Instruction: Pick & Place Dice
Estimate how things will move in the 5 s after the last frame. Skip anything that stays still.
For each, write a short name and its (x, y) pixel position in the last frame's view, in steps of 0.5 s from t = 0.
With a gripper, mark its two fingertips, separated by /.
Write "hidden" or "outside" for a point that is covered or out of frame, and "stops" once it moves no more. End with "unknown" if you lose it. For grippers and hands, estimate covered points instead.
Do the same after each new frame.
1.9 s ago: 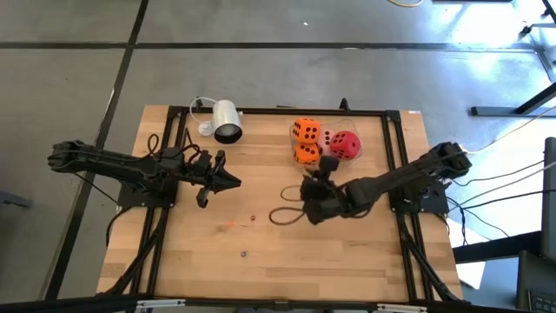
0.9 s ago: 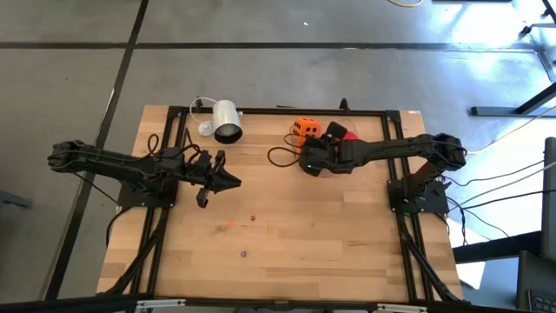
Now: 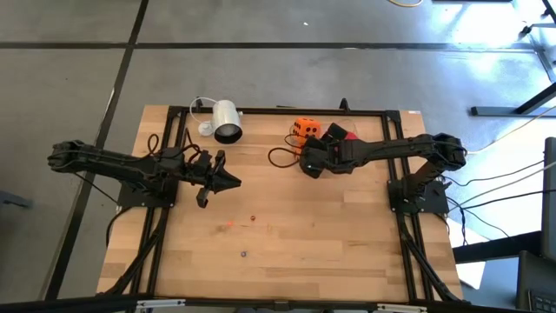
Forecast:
robot's right gripper: (314, 148)/(319, 140) (300, 157)/(305, 150) (278, 202)/(278, 193) (264, 236)/(263, 226) (261, 236)/(260, 227) (264, 229)/(264, 219) (268, 232)/(267, 221) (270, 234)/(268, 222) (269, 232)/(268, 225) (269, 233)/(269, 230) (267, 217)/(267, 214)

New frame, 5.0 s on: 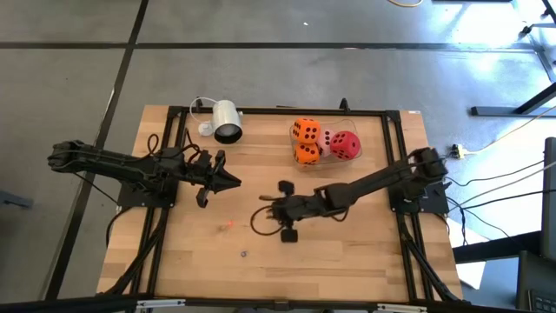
robot's left gripper: (241, 182)/(241, 183) (241, 182)/(241, 183) (241, 182)/(241, 183) (241, 182)/(241, 183) (241, 182)/(241, 183) (241, 182)/(241, 183) (242, 183)/(241, 184) (242, 185)/(242, 186) (242, 183)/(241, 184) (240, 197)/(239, 198) (260, 201)/(260, 202)
robot's right gripper: (267, 217)/(267, 214) (305, 160)/(307, 157) (315, 145)/(316, 142) (319, 154)/(321, 151) (321, 155)/(324, 150) (317, 157)/(321, 150) (297, 161)/(300, 155) (285, 181)/(286, 173) (281, 209)/(283, 201) (298, 212)/(302, 203) (307, 201)/(312, 193)

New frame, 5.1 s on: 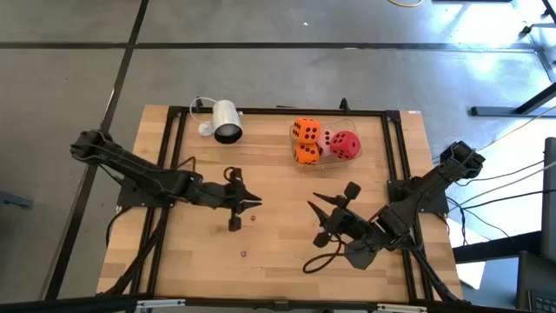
small dark red die: (253, 218) (253, 218) hidden hidden hidden hidden hidden hidden hidden hidden (303, 162)
robot's left gripper: (261, 202)/(261, 204) (253, 205)/(254, 212) (248, 202)/(251, 207) (255, 215)/(257, 219) (254, 215)/(255, 219) (253, 216)/(255, 224) (252, 216)/(255, 224) (254, 219)/(255, 221) (261, 219)/(261, 220) (290, 198)/(290, 200) (296, 144)/(297, 145)
robot's right gripper: (309, 200)/(313, 193) (321, 196)/(326, 189) (327, 186)/(333, 180) (332, 177)/(339, 171) (330, 184)/(336, 177) stops

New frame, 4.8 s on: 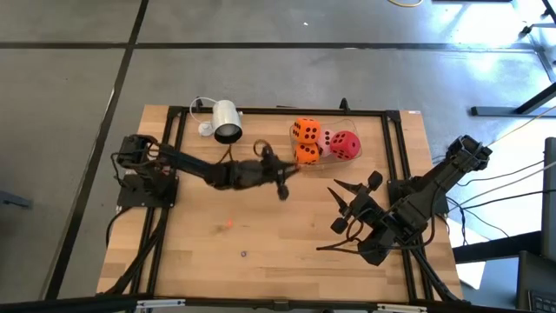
small dark red die: (299, 167) (309, 156) (320, 144) (320, 146) (320, 148) (321, 150) hidden hidden hidden hidden hidden
robot's left gripper: (299, 166)/(299, 167) (301, 136)/(302, 138) (317, 141)/(318, 142) (316, 141)/(318, 144) (317, 143)/(319, 148) (319, 150)/(321, 154) (317, 170)/(317, 174) (294, 193)/(293, 197) (287, 202)/(286, 207) (278, 199)/(278, 204) (264, 191)/(264, 195)
robot's right gripper: (329, 187)/(334, 180) (329, 187)/(334, 180) (328, 189)/(334, 182) (328, 189)/(334, 182) (328, 189)/(334, 182) (328, 190)/(333, 183) (328, 190)/(333, 183) (337, 190)/(342, 183) (359, 180)/(362, 174) (381, 227)/(378, 221) (373, 201)/(370, 196)

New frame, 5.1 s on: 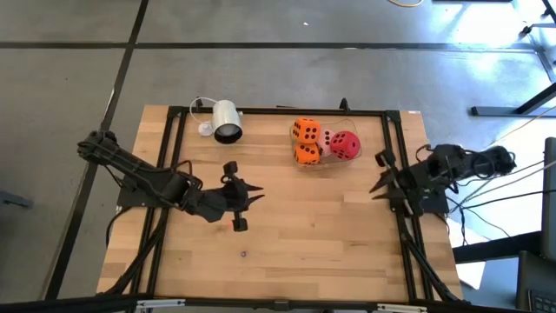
robot's left gripper: (263, 191)/(264, 195) (262, 197)/(262, 201) (261, 199)/(262, 203) (259, 217)/(258, 221) (255, 232)/(255, 236) (237, 219)/(237, 222) (234, 216)/(236, 222) (233, 219)/(235, 225) (229, 218)/(230, 224) (228, 221)/(229, 226) (227, 223)/(228, 228)
robot's right gripper: (372, 198)/(369, 192) (358, 187)/(356, 182) (355, 182)/(354, 178) (354, 177)/(352, 174) stops

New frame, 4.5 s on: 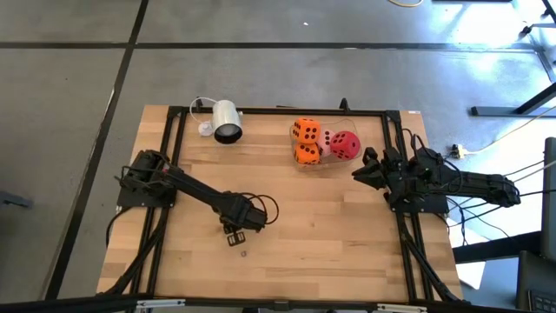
robot's left gripper: (228, 221)/(229, 226) (227, 223)/(228, 228) (226, 225)/(227, 227) (252, 206)/(252, 207) (284, 172)/(285, 173) (310, 158)/(310, 159) (308, 146)/(308, 147) (305, 145)/(306, 148) (305, 145)/(307, 148) (303, 148)/(305, 152) (304, 151)/(306, 155)

